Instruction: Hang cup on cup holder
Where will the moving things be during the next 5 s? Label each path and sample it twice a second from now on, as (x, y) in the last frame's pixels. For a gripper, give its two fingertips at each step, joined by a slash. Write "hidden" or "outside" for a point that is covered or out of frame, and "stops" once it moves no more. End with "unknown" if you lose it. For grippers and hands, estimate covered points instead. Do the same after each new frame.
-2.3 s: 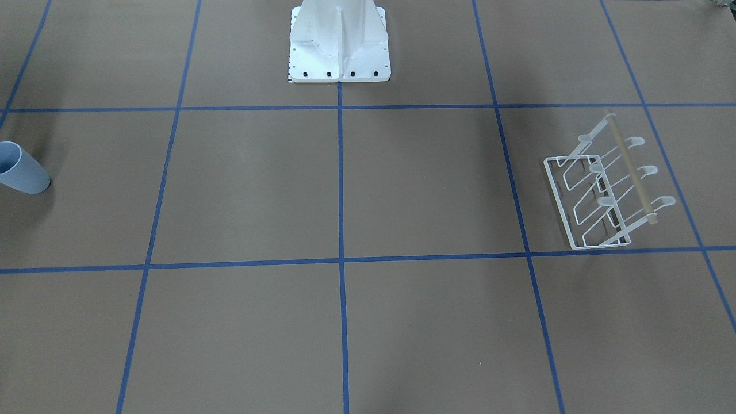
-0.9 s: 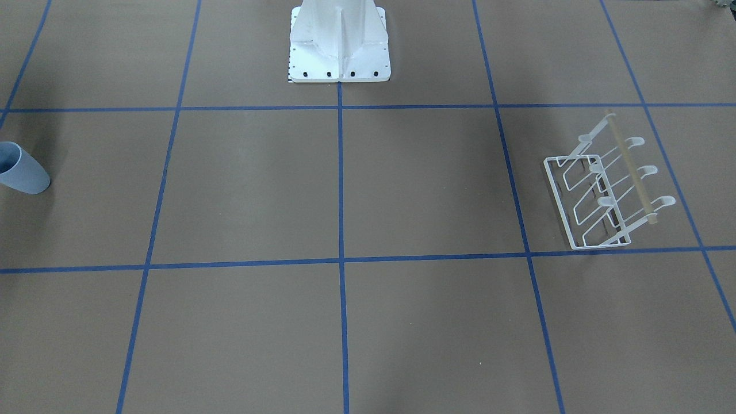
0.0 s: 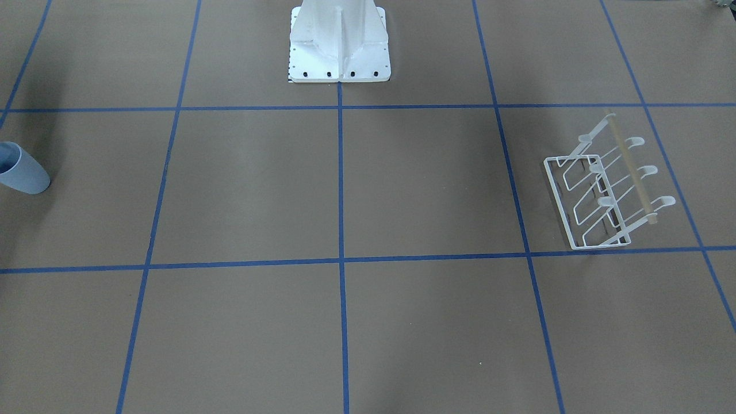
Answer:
light blue cup: (21, 168) (21, 167) (22, 165) (23, 165) (21, 170) (26, 157) (39, 121) (63, 78) (114, 37) (153, 16) hidden
robot's left gripper: outside outside outside outside outside outside/(703, 114) (624, 122)/(585, 89) (473, 66)/(447, 22) (387, 29)/outside outside outside
robot's right gripper: outside outside outside outside outside outside (6, 120)/(5, 122) (30, 82)/(29, 84) (87, 44)/(87, 47) (158, 15)/(158, 18) outside/(203, 1)

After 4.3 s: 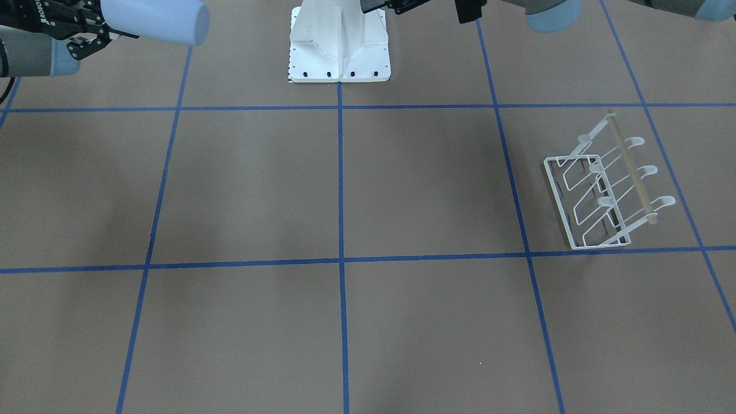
light blue cup: (153, 16) hidden hidden hidden hidden hidden hidden hidden hidden hidden (348, 31)
robot's left gripper: (359, 6)/outside outside outside outside outside outside outside outside outside outside (367, 25)/outside
robot's right gripper: (131, 25)/(132, 28) (181, 5)/(182, 8) outside outside outside outside outside outside outside/(245, 25) (180, 14)/(189, 65) (113, 99)/(105, 130)

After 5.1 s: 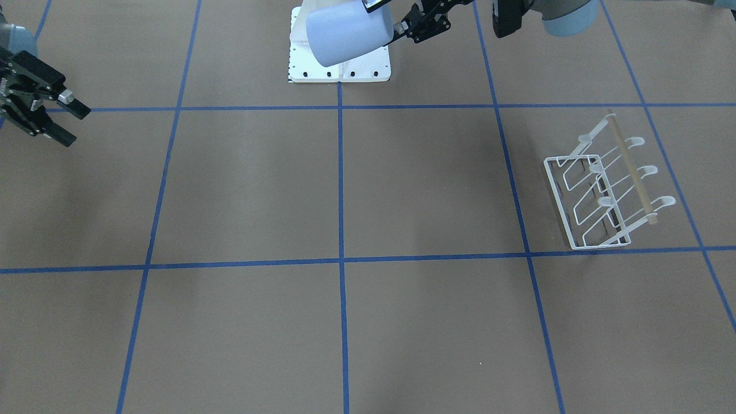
light blue cup: (348, 31) (410, 67) (476, 103) (550, 138) (596, 162) (621, 177) (637, 189) (631, 190) (624, 190) (619, 193) (615, 200)
robot's left gripper: (377, 39)/(363, 8) (431, 59)/(403, 35) (509, 96)/(473, 84) (582, 126)/(541, 119) (643, 161)/(598, 157) (669, 177)/(626, 170) (671, 193)/(630, 185) (667, 206)/(627, 197) (650, 190)/(615, 181) (651, 190)/(617, 182) (644, 198)/(611, 190)
robot's right gripper: (83, 114)/(71, 140) (9, 153)/outside outside outside outside outside stops

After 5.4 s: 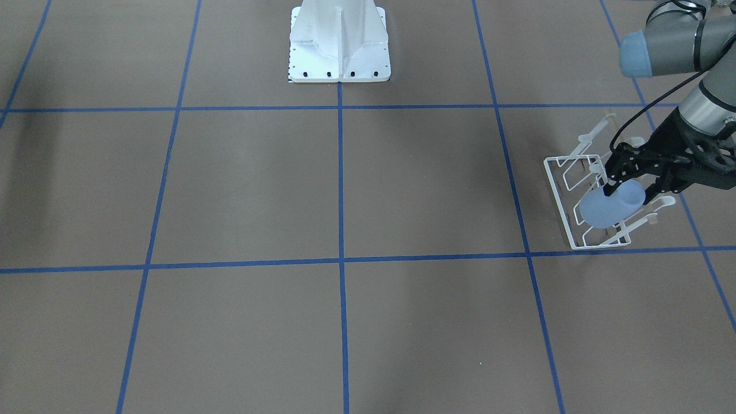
light blue cup: (611, 205) (601, 212) (595, 218) stops
robot's left gripper: (637, 203)/(605, 195) (625, 209)/(594, 201) (628, 213)/(592, 203) (654, 212)/(609, 200) outside/(699, 186) outside outside outside outside stops

